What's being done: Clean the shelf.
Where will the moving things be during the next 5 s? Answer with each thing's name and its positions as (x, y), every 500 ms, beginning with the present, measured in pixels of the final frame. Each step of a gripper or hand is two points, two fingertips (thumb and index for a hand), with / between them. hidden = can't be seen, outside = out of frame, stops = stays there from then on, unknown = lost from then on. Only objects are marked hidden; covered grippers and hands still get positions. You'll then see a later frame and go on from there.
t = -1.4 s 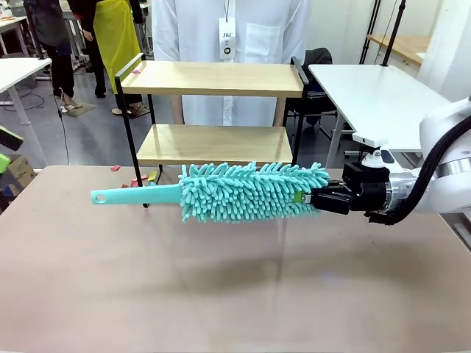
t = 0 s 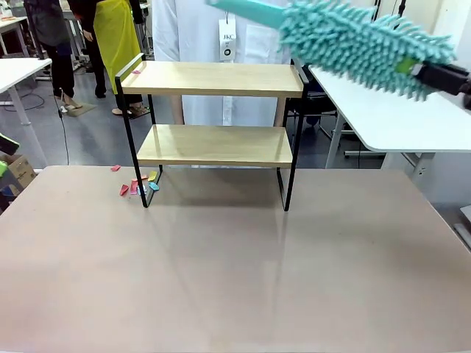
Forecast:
teal microfiber duster: (342, 42) (376, 63) (410, 84) (429, 102) (424, 115) (421, 122) (420, 122) (420, 123) (420, 121) (418, 121) (417, 126)
human hand: outside outside outside outside outside outside (334, 88)/(322, 101) (396, 95)/(371, 119) (396, 96)/(376, 115) (393, 95)/(374, 114) (389, 98)/(372, 116)
robot's right gripper: (392, 62)/(393, 63) (470, 63)/(468, 62) outside (460, 129)/(455, 128) (453, 137)/(448, 137) (454, 137)/(449, 136) (454, 137)/(449, 136) (454, 137)/(449, 137) (468, 140)/(442, 136) outside/(462, 116) outside

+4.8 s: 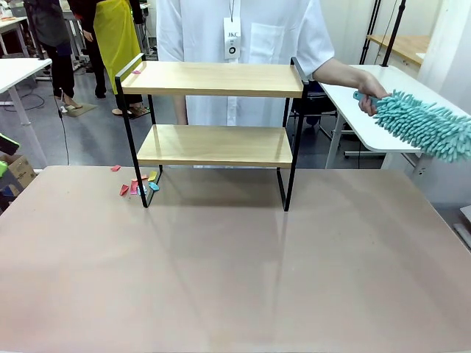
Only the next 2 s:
human hand: (390, 96)/(372, 115) (389, 102)/(372, 119) (387, 105)/(371, 122) (386, 106)/(371, 124) outside

